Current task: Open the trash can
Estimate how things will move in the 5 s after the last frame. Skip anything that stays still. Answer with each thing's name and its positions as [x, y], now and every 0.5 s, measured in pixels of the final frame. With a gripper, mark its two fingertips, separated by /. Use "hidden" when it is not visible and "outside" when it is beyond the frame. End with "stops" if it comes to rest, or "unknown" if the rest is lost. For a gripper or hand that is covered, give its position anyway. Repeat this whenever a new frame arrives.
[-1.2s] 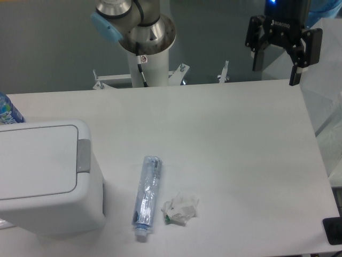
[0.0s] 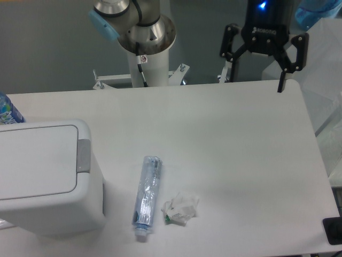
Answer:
gripper: [280, 90]/[235, 81] [256, 103]/[208, 97] [199, 115]/[152, 107] [150, 136]/[106, 124] [133, 150]/[91, 137] [126, 163]/[84, 152] [126, 169]/[85, 158] [126, 170]/[86, 160] [127, 171]/[87, 161] stops

